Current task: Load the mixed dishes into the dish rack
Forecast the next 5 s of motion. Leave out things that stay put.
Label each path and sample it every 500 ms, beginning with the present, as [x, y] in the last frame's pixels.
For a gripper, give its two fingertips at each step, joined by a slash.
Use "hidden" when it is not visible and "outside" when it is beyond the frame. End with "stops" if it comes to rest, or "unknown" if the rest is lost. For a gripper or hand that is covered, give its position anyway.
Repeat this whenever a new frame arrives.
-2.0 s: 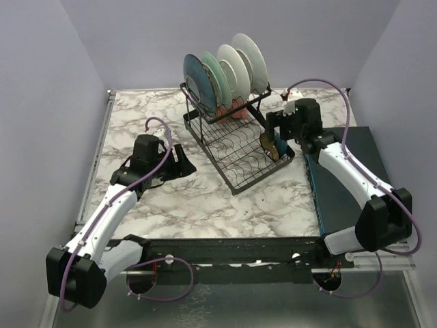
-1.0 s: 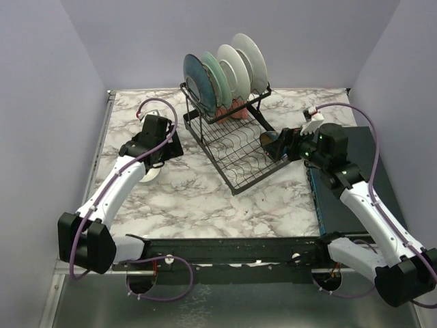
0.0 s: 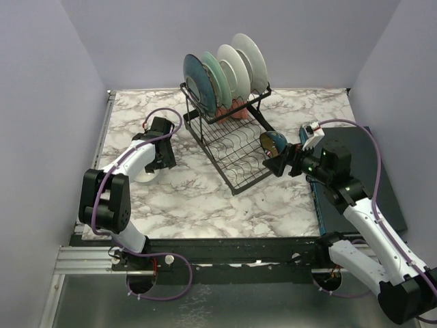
white bowl: [147, 171] [147, 171] [149, 173] [156, 172] [172, 169] [183, 167] [189, 167] stops
robot's left gripper: [154, 171]/[168, 167] [159, 170]/[164, 169] [161, 169]/[162, 169] [171, 163]/[171, 163] [186, 160]/[186, 160] [195, 159]/[195, 159] [196, 153]/[196, 153] [194, 154]/[195, 154] [189, 153]/[189, 153] [188, 152]/[188, 152] [186, 150]/[186, 150]
robot's right gripper: [264, 161]/[281, 158] [264, 163]/[280, 161] [264, 165]/[280, 162] [264, 166]/[280, 163] [262, 169]/[277, 168] [259, 173]/[270, 172] [245, 176]/[255, 173] [220, 170]/[232, 163] [203, 169]/[217, 159] [189, 170]/[205, 158] [183, 172]/[201, 160]

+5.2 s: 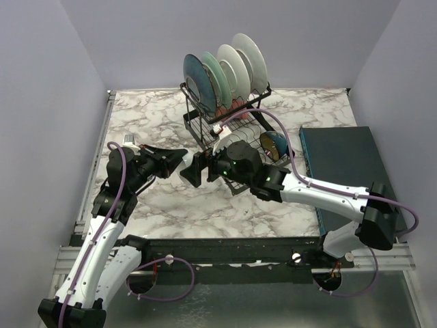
white bowl: [189, 168] [189, 168] [194, 166] [202, 163] [229, 151] [249, 147] [253, 150] [254, 154] stops
robot's left gripper: [186, 150]/[186, 150] [186, 150]/[186, 150] [187, 151]/[187, 150] [189, 155]/[189, 149] [191, 157]/[193, 150] [192, 163]/[197, 158] [187, 169]/[194, 166] [180, 169]/[188, 168] [177, 168]/[185, 166] stops
robot's right gripper: [181, 172]/[199, 160] [183, 169]/[199, 160] [186, 169]/[202, 160] [197, 168]/[214, 159] [223, 156]/[241, 148] [245, 152]/[261, 142] [246, 155]/[261, 144] [247, 160]/[260, 148] [248, 161]/[260, 148] [245, 164]/[256, 152] [245, 164]/[257, 153]

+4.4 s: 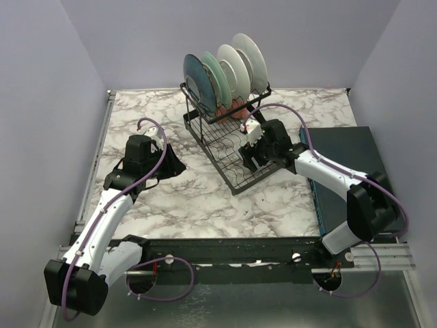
robot's left gripper: [177, 168]/[185, 166] [177, 168]/[185, 166] [176, 168]/[185, 166] [176, 168]/[185, 166] [176, 168]/[185, 166] [175, 169]/[186, 166] [169, 169]/[190, 166] [167, 167]/[189, 164] [163, 164]/[185, 161] stops
robot's right gripper: [245, 163]/[257, 151] [245, 164]/[257, 153] [246, 162]/[259, 153] [246, 162]/[260, 152] [248, 158]/[266, 146] [249, 153]/[268, 141] [258, 146]/[280, 136] [275, 149]/[299, 143] [284, 157]/[309, 152] stops

